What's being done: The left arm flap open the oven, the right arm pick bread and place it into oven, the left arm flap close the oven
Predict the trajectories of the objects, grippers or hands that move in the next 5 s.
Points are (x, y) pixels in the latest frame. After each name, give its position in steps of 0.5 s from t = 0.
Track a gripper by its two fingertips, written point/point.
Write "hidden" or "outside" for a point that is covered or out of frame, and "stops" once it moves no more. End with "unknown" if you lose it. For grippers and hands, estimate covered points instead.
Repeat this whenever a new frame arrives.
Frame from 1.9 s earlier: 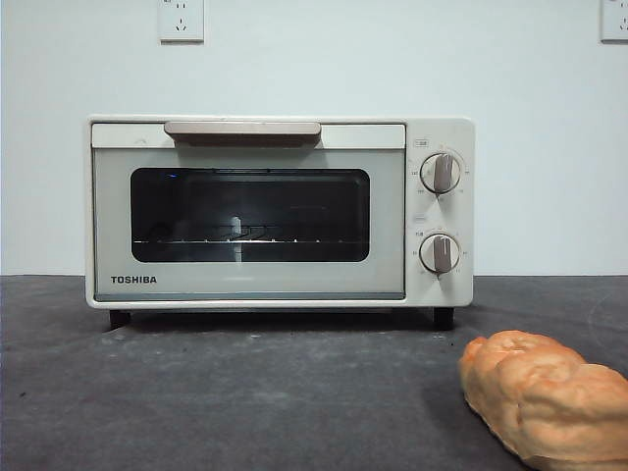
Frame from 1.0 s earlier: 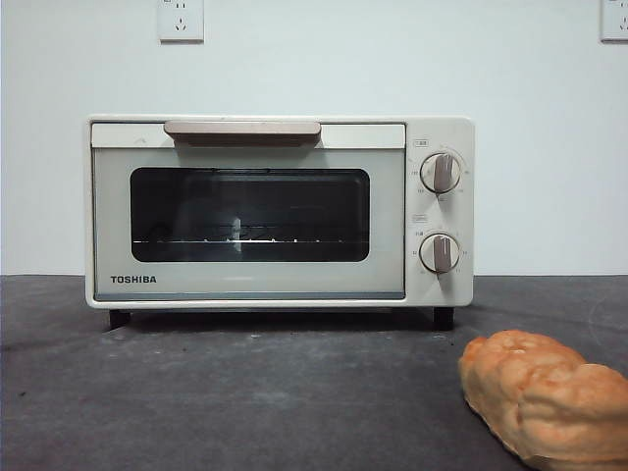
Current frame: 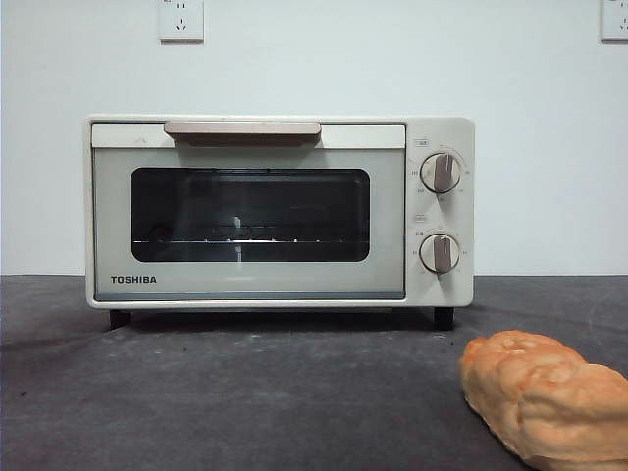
golden bread loaf: (551, 402) (551, 402) (551, 402) (551, 402) (551, 402) (549, 388) (533, 275) (519, 141) (523, 129) stops
white oven door with glass window: (249, 211) (249, 211) (249, 211) (249, 211) (249, 211) (249, 211) (249, 211) (249, 211) (249, 211) (247, 210) (235, 230)
left gripper: outside outside outside outside outside outside outside (130, 45)/(136, 38) (202, 107)/(208, 102) (229, 125)/(236, 120) (225, 191)/(234, 184)
right gripper: outside outside outside (551, 169)/(626, 229) (500, 324)/(598, 338) (489, 365)/(584, 359) (475, 270)/(561, 254) (462, 139)/(543, 118) (465, 127)/(546, 106) stops

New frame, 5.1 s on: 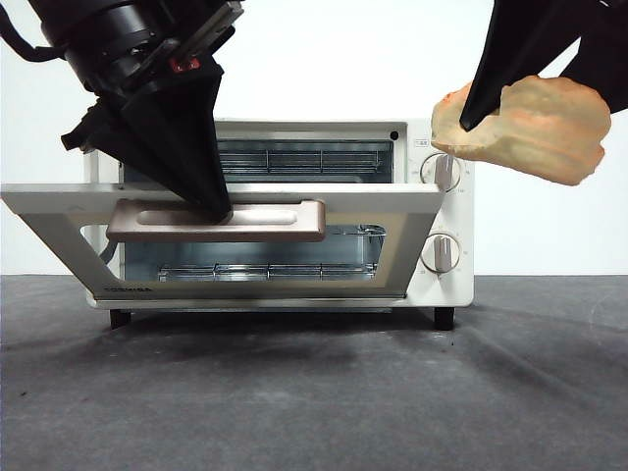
golden bread loaf: (523, 130) (523, 129) (513, 126) (391, 155) (287, 204) (304, 219) (300, 229) stops
white oven door with glass window: (231, 238) (228, 278) (230, 324) stops
left gripper: (220, 218)/(230, 211) (216, 218)/(228, 211) (191, 156)/(201, 150) (54, 128)/(68, 120) outside outside outside outside outside outside (5, 88)/(17, 79)
right gripper: (465, 128)/(546, 107) (465, 128)/(546, 107) (456, 123)/(536, 104) (350, 146)/(414, 143) (266, 183)/(314, 196) (284, 204)/(334, 215) (264, 219)/(343, 231) (254, 155)/(337, 177) (304, 36)/(387, 70) (408, 0)/(459, 36) (415, 0)/(452, 53)

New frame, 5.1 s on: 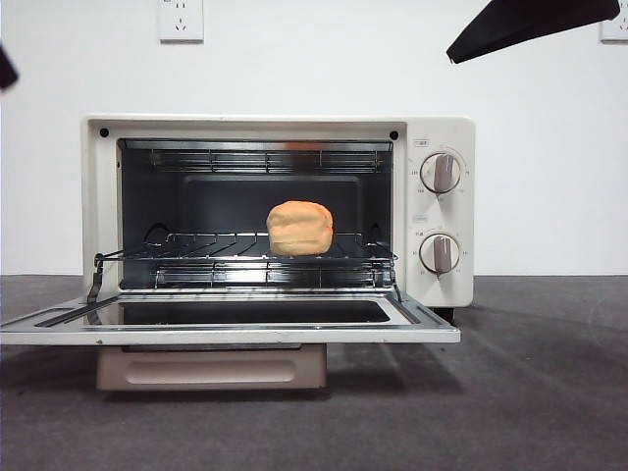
golden bread loaf: (300, 229) (300, 229) (300, 229) (300, 229) (301, 226) (304, 214) stops
white oven door with glass window: (230, 324) (230, 324) (230, 324) (230, 323) (231, 312) (235, 254) (248, 209) stops
left gripper: (5, 88)/(17, 79) (1, 203)/(7, 194) (6, 279)/(17, 270) (21, 345)/(31, 336) (35, 354)/(46, 344) (64, 296)/(71, 286) (85, 221)/(89, 212) (78, 137)/(82, 129) outside outside outside
right gripper: (417, 0)/(450, 58) (417, 0)/(451, 58) (417, 0)/(451, 59) (417, 0)/(451, 59) (417, 0)/(452, 59) (418, 0)/(452, 60) (419, 0)/(453, 60) (418, 0)/(453, 58) (411, 0)/(448, 49) (406, 2)/(449, 44) (407, 7)/(452, 41)

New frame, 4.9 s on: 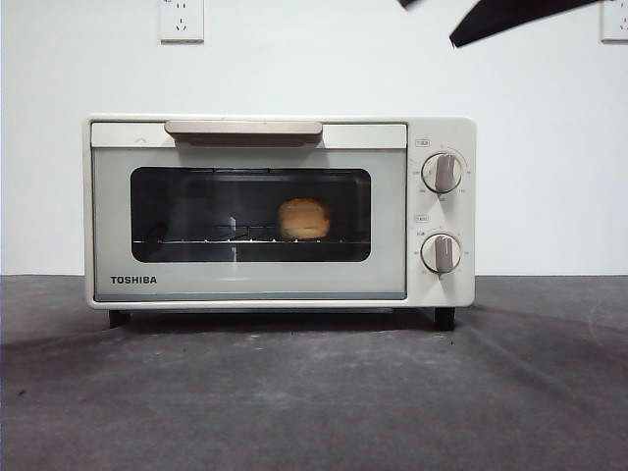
right gripper: (403, 5)/(453, 42) (432, 19)/(440, 29) (432, 19)/(440, 29) (432, 19)/(440, 29) (432, 19)/(440, 29) (432, 19)/(440, 29) (432, 19)/(440, 29) (432, 19)/(440, 29) (432, 19)/(440, 29) outside outside

